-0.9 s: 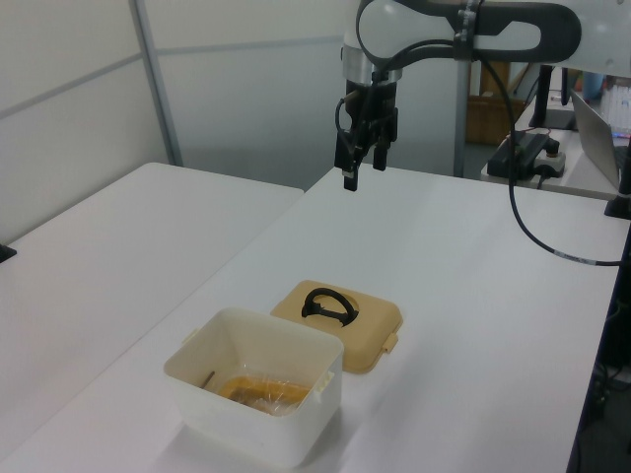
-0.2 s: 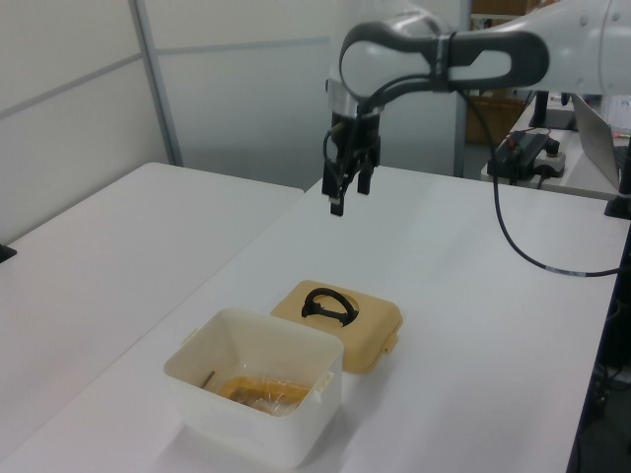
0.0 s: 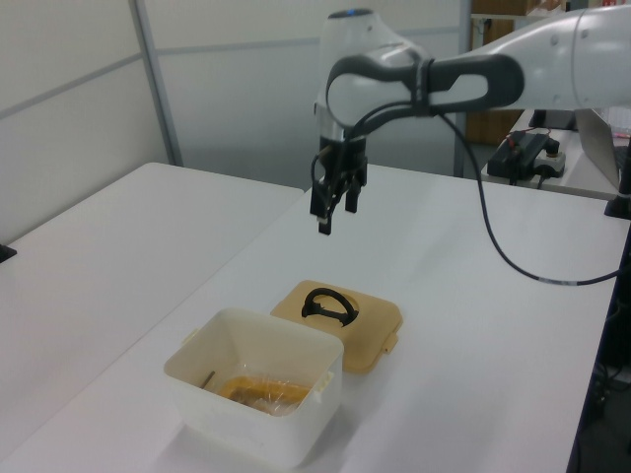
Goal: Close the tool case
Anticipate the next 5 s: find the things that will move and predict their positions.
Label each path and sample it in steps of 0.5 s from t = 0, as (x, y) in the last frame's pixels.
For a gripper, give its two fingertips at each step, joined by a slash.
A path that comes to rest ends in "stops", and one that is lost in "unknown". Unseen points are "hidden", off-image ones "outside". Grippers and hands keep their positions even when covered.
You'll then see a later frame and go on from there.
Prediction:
tan lid with black handle: (333, 325) (333, 325) (333, 325) (333, 325) (333, 325) (329, 310) (333, 261) (312, 266) (287, 298) (274, 334) (262, 349)
gripper: (351, 213)/(327, 234) (336, 239)/(312, 261) (339, 260)/(316, 283) (342, 281)/(322, 305) (339, 297)/(331, 307) (334, 293)/(331, 296) (338, 233)/(334, 236) (321, 231)/(317, 234) (292, 263)/(288, 266) (277, 300)/(273, 304) (263, 313)/(259, 317)

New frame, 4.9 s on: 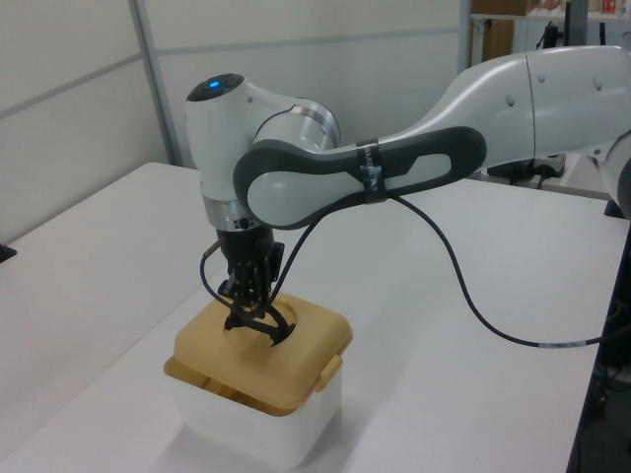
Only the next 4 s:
gripper: (264, 311)/(260, 315) (262, 320)/(250, 333) (269, 307)/(236, 341) (304, 249)/(271, 285) (366, 175)/(339, 204) (380, 163)/(355, 192) (389, 157)/(364, 185) (395, 151)/(371, 178) (398, 144)/(373, 171)

